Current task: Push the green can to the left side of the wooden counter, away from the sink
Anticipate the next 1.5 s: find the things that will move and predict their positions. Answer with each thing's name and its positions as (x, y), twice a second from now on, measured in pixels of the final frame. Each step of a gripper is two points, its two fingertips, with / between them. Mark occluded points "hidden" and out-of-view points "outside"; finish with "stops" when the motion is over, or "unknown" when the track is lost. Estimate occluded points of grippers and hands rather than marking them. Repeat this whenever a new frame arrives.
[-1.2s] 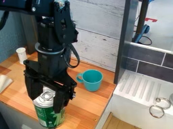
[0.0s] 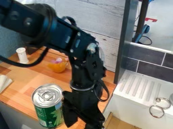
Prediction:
green can: (49, 106) (42, 104) (28, 93) (18, 84)
black robot gripper: (69, 127)/(91, 128) (50, 117)/(67, 128) (34, 103)/(48, 116) (26, 90)/(38, 102)

